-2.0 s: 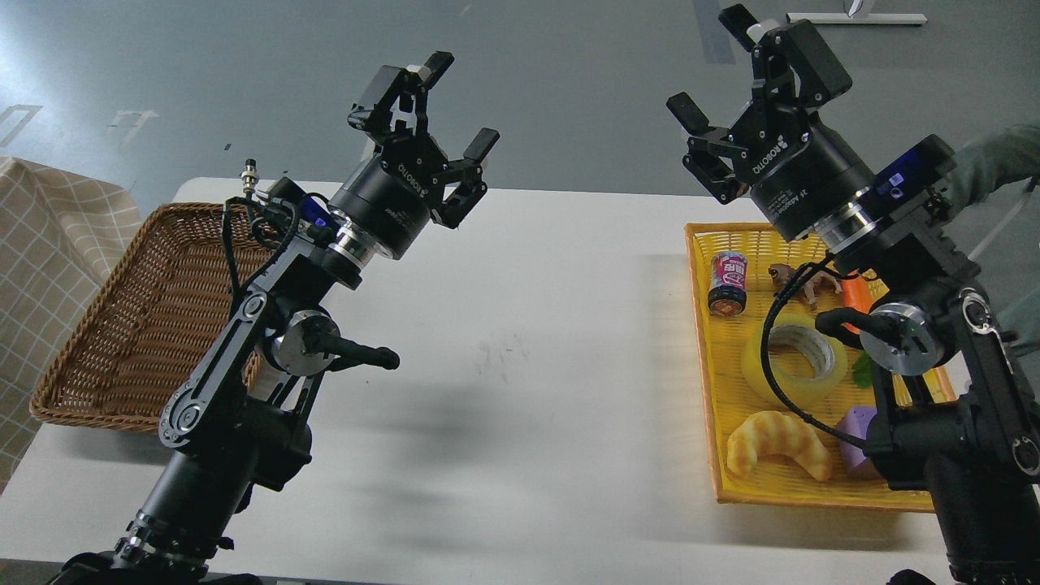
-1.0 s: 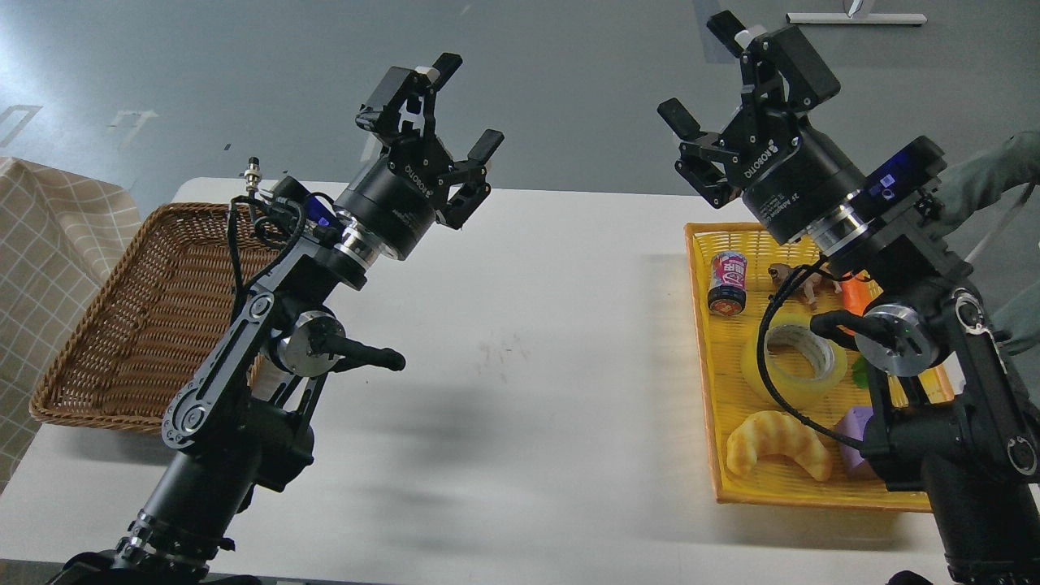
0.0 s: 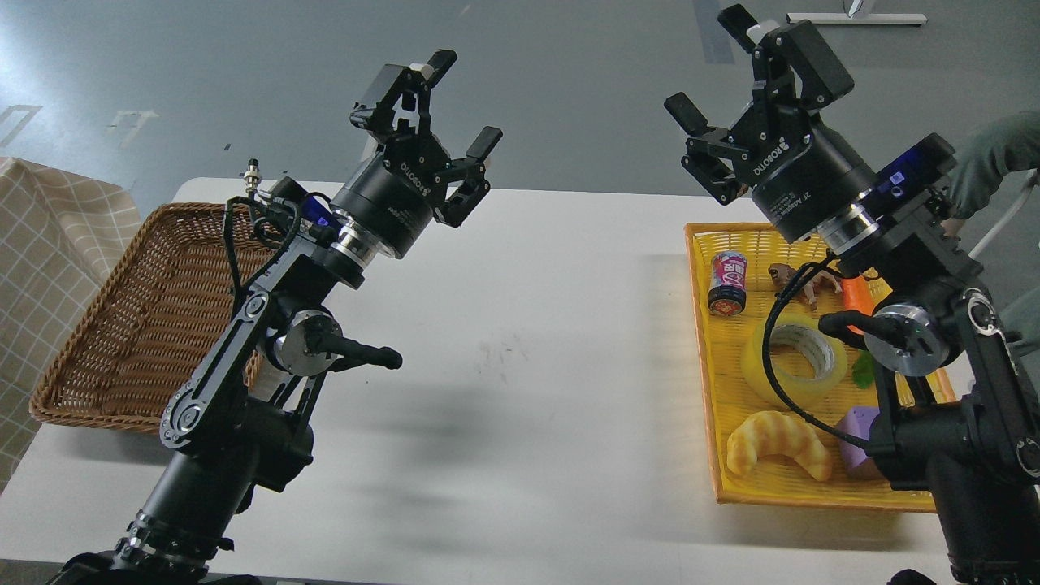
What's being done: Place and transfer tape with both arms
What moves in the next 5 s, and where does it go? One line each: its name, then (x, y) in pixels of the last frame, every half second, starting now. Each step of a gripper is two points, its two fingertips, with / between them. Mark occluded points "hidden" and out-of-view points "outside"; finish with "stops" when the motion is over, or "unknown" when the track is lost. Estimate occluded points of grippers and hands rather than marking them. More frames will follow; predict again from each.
robot's left gripper: (447, 54)/(491, 125) (448, 56)/(492, 127) (447, 54)/(492, 125) (443, 61)/(487, 131) (444, 65)/(488, 134) (443, 65)/(487, 134) (423, 54)/(474, 122) (431, 60)/(480, 129) (428, 67)/(477, 135) (427, 74)/(476, 141) (426, 76)/(474, 143)
robot's right gripper: (728, 10)/(674, 92) (728, 22)/(675, 102) (717, 18)/(671, 97) (790, 87)/(809, 134) (868, 143)/(914, 176) (908, 119)/(959, 145) (905, 167)/(956, 195) (901, 212)/(960, 236) (879, 262)/(948, 276) (872, 277)/(940, 294) (875, 288)/(939, 307)

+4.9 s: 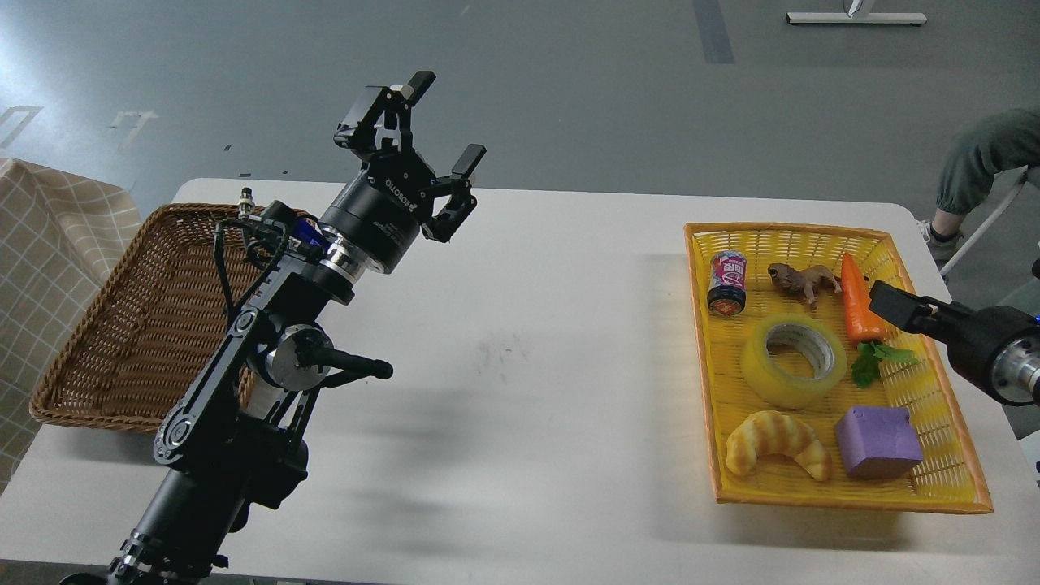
yellow tape roll: (795, 359) (795, 359) (795, 359) (795, 359) (795, 359) (795, 359) (801, 362) (808, 362) (819, 348) (814, 298) (715, 234)
robot's right gripper: (871, 287)/(938, 307) (852, 306)/(917, 320) (820, 298)/(879, 306) (818, 327)/(874, 332) (810, 343)/(869, 348) (813, 354)/(867, 359) (807, 355)/(848, 360) (827, 368)/(846, 370) (839, 360)/(839, 360) (852, 299)/(852, 299) (809, 157)/(809, 157)

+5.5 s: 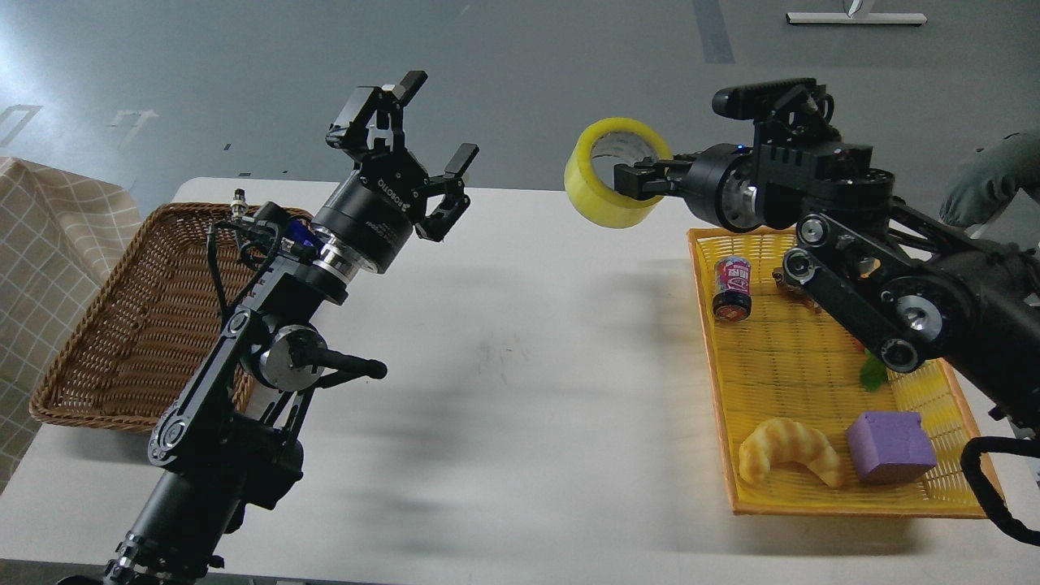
yellow tape roll: (619, 172) (569, 226) (550, 276) (535, 318) (537, 320) (538, 323) (534, 335) stops
robot's left gripper: (420, 76)/(470, 142) (407, 72)/(458, 139) (396, 69)/(448, 135) (382, 67)/(435, 132) (363, 65)/(420, 129) (349, 67)/(408, 130) (340, 73)/(400, 136) (326, 70)/(385, 133) (327, 70)/(386, 134) (341, 66)/(400, 131) (323, 51)/(390, 115)
robot's right gripper: (659, 161)/(659, 161) (539, 231)/(539, 231) (553, 299)/(553, 299) (556, 311)/(556, 311) (560, 315)/(560, 315) (552, 315)/(564, 313) (545, 331)/(578, 324) (534, 294)/(592, 287) (518, 131)/(579, 145) outside/(650, 78) outside/(712, 44)

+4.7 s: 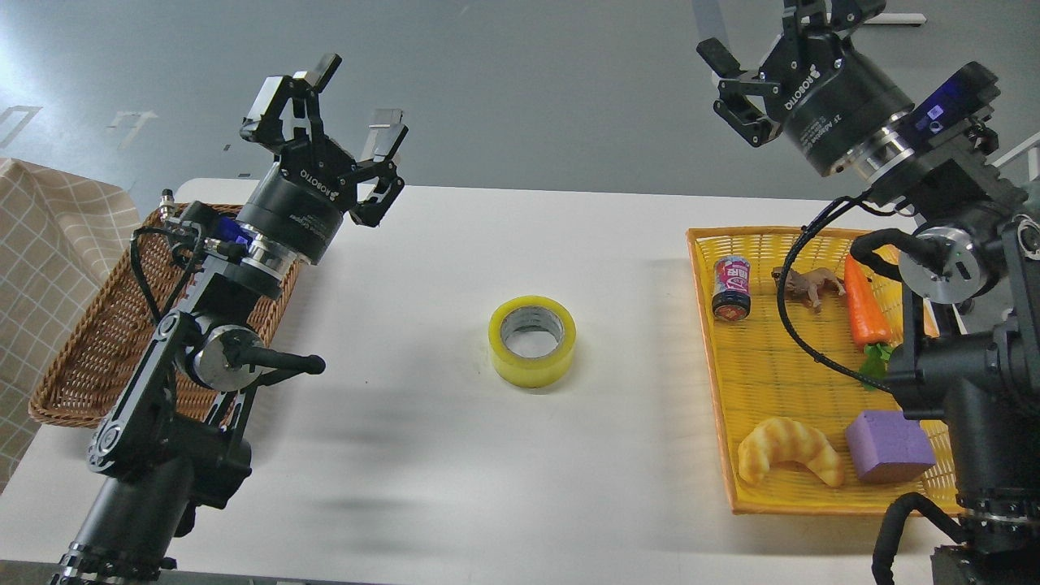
robot's left gripper: (333, 59)/(396, 123) (326, 44)/(394, 108) (328, 43)/(401, 106) (334, 44)/(405, 107) (380, 52)/(444, 119) (383, 46)/(429, 107) (540, 168)/(497, 161) (596, 273)/(549, 240) (547, 302)/(503, 272) (547, 294)/(502, 271) (536, 315)/(492, 284)
robot's right gripper: outside/(703, 36) outside/(708, 59) (766, 0)/(709, 84) outside/(708, 76) outside/(727, 54) outside/(729, 66) outside/(734, 56) outside/(737, 48) outside/(737, 50) outside/(735, 54) outside/(735, 59)

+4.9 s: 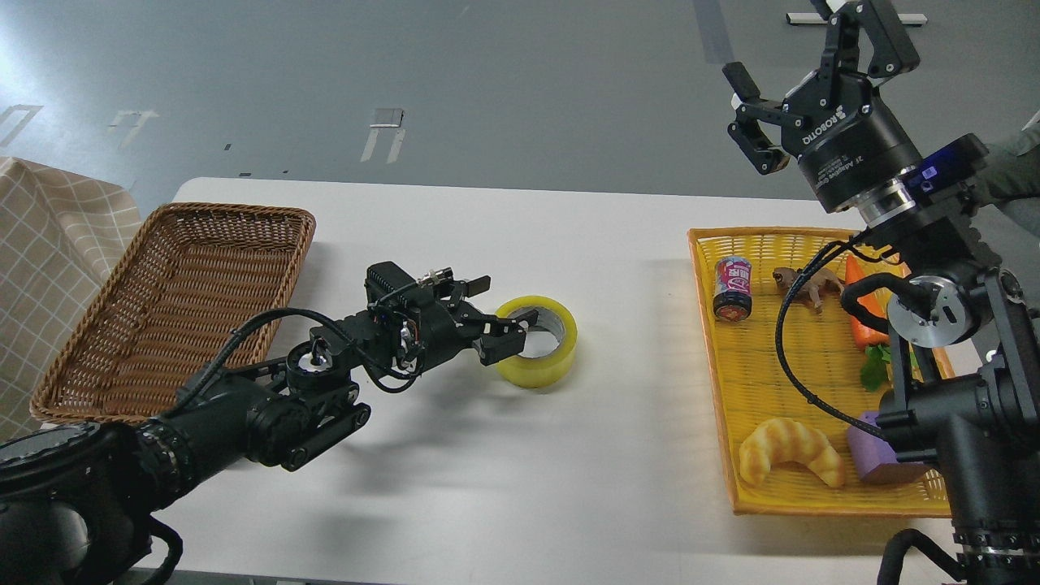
yellow tape roll: (533, 340) (533, 340) (533, 340) (533, 340) (531, 342) (528, 344) (530, 327) (445, 259) (338, 244) (230, 229) (190, 253)
robot's left gripper: (536, 316)/(492, 285) (544, 325)/(502, 290) (539, 319)/(503, 289) (534, 322)/(513, 302) (529, 318)/(516, 305) (522, 312)/(520, 310) (521, 292)/(520, 291) (438, 229)/(437, 229) (331, 172)/(329, 171) (192, 163)/(189, 162) (157, 227)/(151, 225)
robot's right gripper: outside/(735, 58) outside/(734, 67) (809, 2)/(735, 79) (809, 7)/(736, 82) (808, 9)/(736, 84) (806, 13)/(734, 88) (805, 16)/(734, 90) (802, 19)/(732, 93) (799, 20)/(729, 94) (794, 21)/(726, 95) (792, 26)/(725, 100)

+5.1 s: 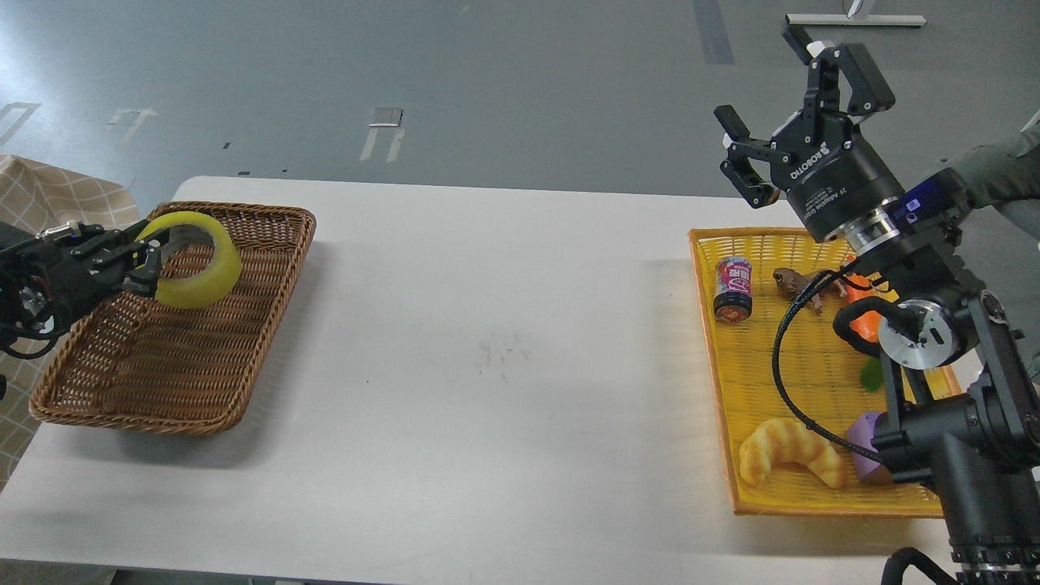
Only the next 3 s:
robot's left gripper: (159, 231)/(153, 228) (174, 253)/(122, 235) (175, 245)/(110, 231) (242, 100)/(192, 118) outside/(331, 40) outside outside/(527, 13)
robot's right gripper: (792, 28)/(725, 101) (791, 33)/(725, 105) (791, 41)/(725, 112) (792, 30)/(725, 103) (784, 23)/(720, 98) outside/(716, 66) outside/(677, 38)

